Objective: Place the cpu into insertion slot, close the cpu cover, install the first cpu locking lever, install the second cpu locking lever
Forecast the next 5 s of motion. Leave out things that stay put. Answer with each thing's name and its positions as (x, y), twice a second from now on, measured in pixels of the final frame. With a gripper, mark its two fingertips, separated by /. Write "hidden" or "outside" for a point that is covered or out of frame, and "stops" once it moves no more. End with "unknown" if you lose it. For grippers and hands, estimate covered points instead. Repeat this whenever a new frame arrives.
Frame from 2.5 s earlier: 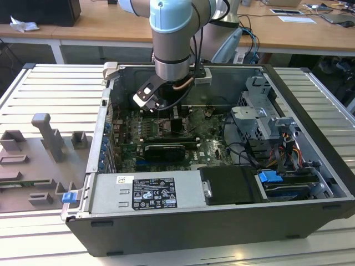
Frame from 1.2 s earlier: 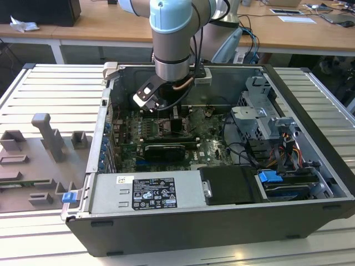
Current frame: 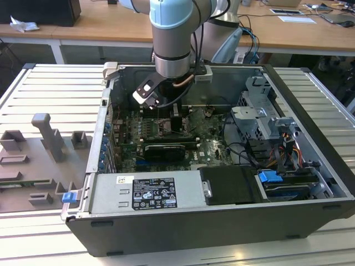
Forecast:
gripper: (176, 133)/(174, 120) (176, 131)/(174, 121) (175, 128)/(175, 124) (175, 126)/(175, 126) (175, 125)/(175, 125) (175, 125)/(175, 125) (177, 125)/(177, 125) (177, 123)/(177, 123) (177, 122)/(177, 121) stops

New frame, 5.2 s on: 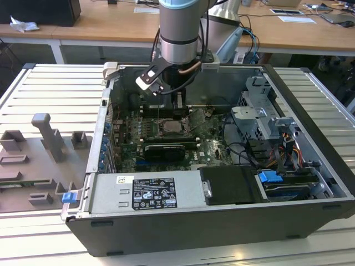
gripper: (177, 119)/(177, 119) (178, 117)/(178, 116) (182, 114)/(182, 114) (186, 114)/(186, 114) (187, 112)/(187, 111) (190, 112)/(190, 111) (193, 111)/(193, 111) (197, 112)/(197, 111) (201, 113)/(201, 112) (207, 113)/(207, 113) (211, 114)/(211, 114)

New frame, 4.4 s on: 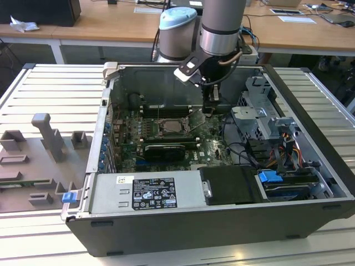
gripper: (206, 113)/(206, 113) (211, 114)/(211, 114) (211, 116)/(211, 116) (209, 117)/(209, 117) (207, 117)/(207, 117) (206, 117)/(206, 117) (204, 117)/(204, 117) (204, 117)/(204, 117) (202, 117)/(202, 117) stops

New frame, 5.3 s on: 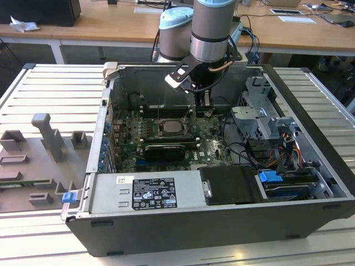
metal CPU socket cover: (189, 117) (188, 117) (186, 117) (182, 119) (175, 126) stops
gripper: (199, 117)/(199, 117) (197, 117)/(197, 117) (195, 118)/(195, 117) (192, 118)/(192, 118) (189, 118)/(189, 118) (187, 118)/(187, 118) (185, 119)/(185, 119) (184, 119)/(184, 119) (183, 119)/(183, 119) (181, 119)/(181, 119) (179, 119)/(179, 119)

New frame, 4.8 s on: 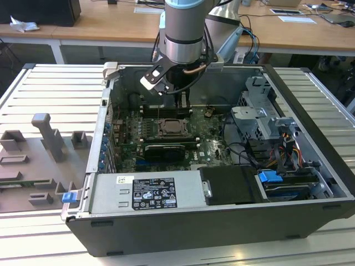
gripper: (180, 119)/(180, 119) (178, 119)/(178, 119) (177, 119)/(177, 119) (176, 120)/(176, 119) (175, 120)/(175, 119) (175, 119)/(175, 119) (175, 115)/(175, 115) (175, 110)/(175, 110) stops

